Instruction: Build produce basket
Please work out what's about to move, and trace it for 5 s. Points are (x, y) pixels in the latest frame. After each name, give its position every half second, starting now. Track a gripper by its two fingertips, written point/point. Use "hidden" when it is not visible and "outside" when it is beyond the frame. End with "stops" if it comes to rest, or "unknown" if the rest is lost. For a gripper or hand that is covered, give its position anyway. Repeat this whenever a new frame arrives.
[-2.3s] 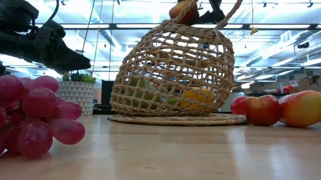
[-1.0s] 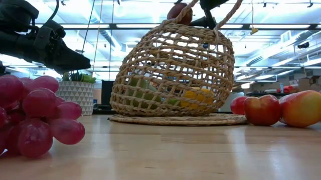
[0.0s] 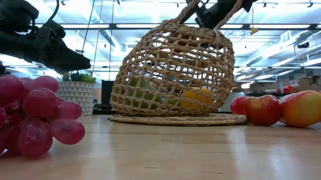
red-orange pear: (180, 39) (171, 59) (165, 74) (163, 87) (162, 93) stops
robot's right gripper: (174, 28)/(187, 49) (162, 49)/(176, 69) (155, 63)/(168, 82) (155, 66)/(168, 84) (155, 56)/(167, 75) (173, 10)/(180, 31) (207, 30)/(213, 38) (221, 46)/(230, 47) (237, 74)/(249, 71) (234, 86)/(250, 85) (230, 101)/(245, 99)

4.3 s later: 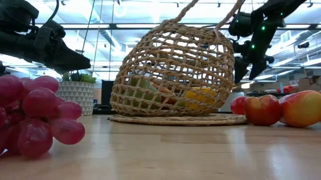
red apple: (241, 107) (241, 107) (240, 107) (241, 107) (244, 102) (248, 94) (251, 85) (248, 66) (238, 39) (215, 10) (194, 1)
robot's right gripper: (235, 84)/(250, 81) (230, 92)/(246, 91) (229, 107)/(243, 104) (229, 106)/(245, 104) (232, 107)/(248, 105) (232, 99)/(248, 99) (238, 82)/(254, 86) (236, 58)/(251, 68) (229, 33)/(238, 51) outside/(214, 14) outside

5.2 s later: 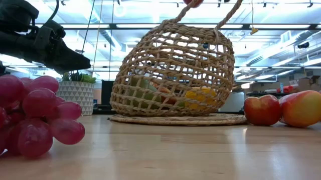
red apple: (193, 0) (194, 2) (183, 0) (185, 8) (183, 27) (180, 54) (183, 67) (181, 83) (191, 91) (197, 94) (197, 94)
robot's right gripper: outside outside outside (179, 4)/outside (176, 31)/(185, 21) (171, 49)/(179, 55) (175, 57)/(183, 68) (178, 60)/(186, 71) (190, 39)/(198, 49) (223, 45)/(233, 48) (244, 78)/(260, 76)

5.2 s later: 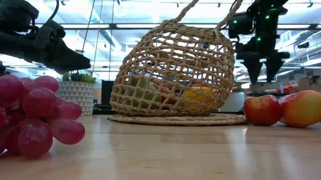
red-yellow nectarine: (262, 110) (262, 110) (262, 110) (262, 110) (262, 110) (251, 107) (198, 108) (155, 108) (146, 109) stops
red-yellow mango: (300, 109) (300, 109) (300, 109) (300, 109) (300, 109) (296, 109) (288, 110) (286, 110) (289, 95) (292, 76) (296, 4)
robot's right gripper: (253, 85)/(268, 83) (260, 65)/(278, 72) (276, 50)/(292, 63) (297, 28)/(298, 53) (298, 78)/(299, 81) (287, 98)/(292, 104) (275, 96)/(275, 107) (274, 130)/(271, 125) (283, 114)/(276, 113) (291, 100)/(282, 95) outside/(271, 19)

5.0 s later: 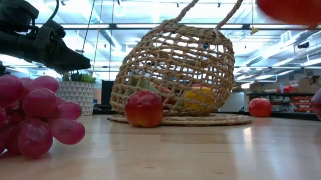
red-yellow mango: (296, 4) hidden hidden hidden hidden (199, 2) (196, 6) (190, 28) (184, 51) (182, 67) (179, 83)
robot's right gripper: outside/(271, 19) outside outside outside outside (189, 4)/outside (189, 12)/(193, 0) (188, 34)/(189, 22) (178, 57)/(178, 48) (172, 73)/(172, 63) (174, 73)/(175, 62)

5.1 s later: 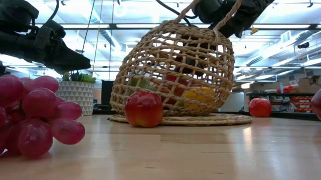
red-yellow mango: (179, 87) (181, 91) (184, 96) stops
robot's left gripper: (90, 66)/(89, 61) (90, 66)/(89, 61) (90, 66)/(89, 61) (90, 66)/(89, 61) (90, 66)/(89, 61) (90, 66)/(89, 61) (90, 66)/(89, 61) (90, 66)/(89, 61) (90, 66)/(89, 61) (91, 62)/(91, 55) (92, 49)/(89, 40)
robot's right gripper: (174, 73)/(175, 61) (173, 72)/(174, 59) (177, 24)/(185, 7) outside outside outside outside outside/(249, 30) outside outside outside/(278, 7)

